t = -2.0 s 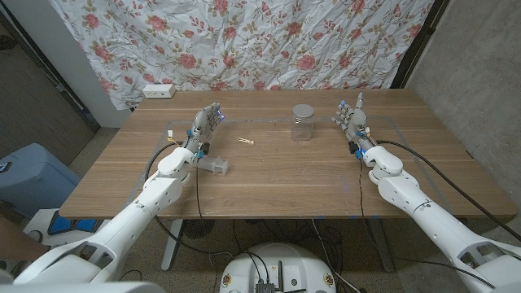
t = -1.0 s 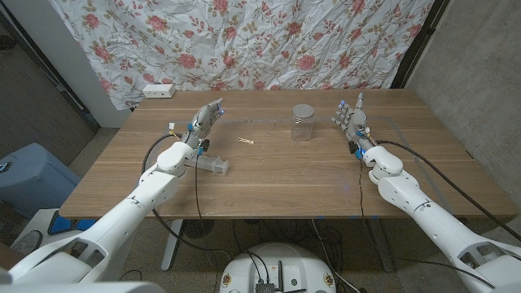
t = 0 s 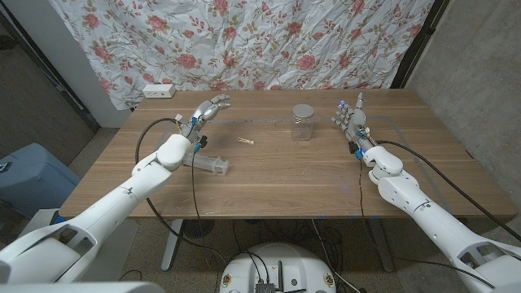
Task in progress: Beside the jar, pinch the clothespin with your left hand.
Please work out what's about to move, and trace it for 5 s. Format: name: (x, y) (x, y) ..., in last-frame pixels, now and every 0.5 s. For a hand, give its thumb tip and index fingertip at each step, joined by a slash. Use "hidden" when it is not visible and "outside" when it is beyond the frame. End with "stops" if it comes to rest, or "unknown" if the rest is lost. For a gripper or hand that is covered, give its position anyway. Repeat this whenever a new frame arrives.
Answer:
left robot hand: (230, 105)/(230, 97) (231, 110)/(231, 100) (234, 116)/(235, 105) (233, 121)/(239, 110) (236, 126)/(243, 114) (237, 130)/(247, 116) (236, 132)/(246, 120) (236, 133)/(245, 122) (236, 135)/(243, 123) (236, 136)/(242, 124) (237, 139)/(241, 127)

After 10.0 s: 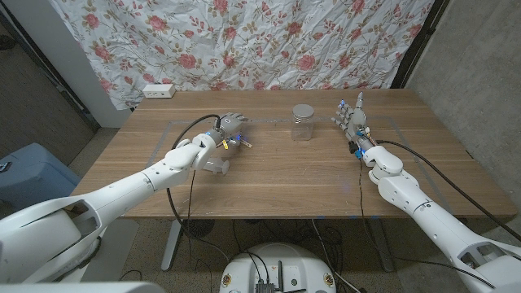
wooden clothespin: (245, 142) (246, 142) (247, 141) (247, 140) (246, 139) (245, 136) (244, 132) (243, 129) stops
left robot hand: (239, 142)/(242, 136) (239, 142)/(241, 136) (239, 141)/(241, 135) (238, 140)/(241, 135) (236, 138)/(240, 134) (235, 136)/(238, 131) (235, 133)/(237, 128) (234, 130)/(236, 125) stops

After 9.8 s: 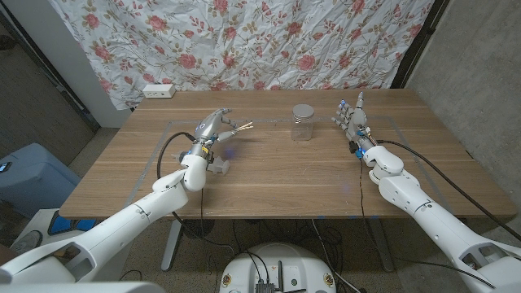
wooden clothespin: (244, 127) (244, 127) (244, 126) (243, 126) (242, 125) (242, 124) (242, 123) (242, 125) (241, 128) (241, 133) (240, 138)

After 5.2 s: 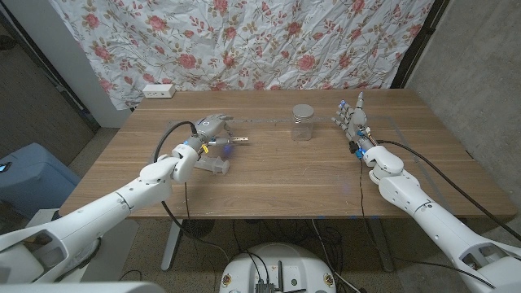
left robot hand: (229, 142)/(231, 136) (227, 144)/(229, 139) (226, 148)/(227, 142) (226, 149)/(227, 141) (226, 148)/(228, 139) (226, 147)/(230, 137) (226, 146)/(232, 134) (227, 141)/(229, 126) (228, 133)/(227, 123) (226, 127)/(223, 119) (222, 120)/(219, 116)

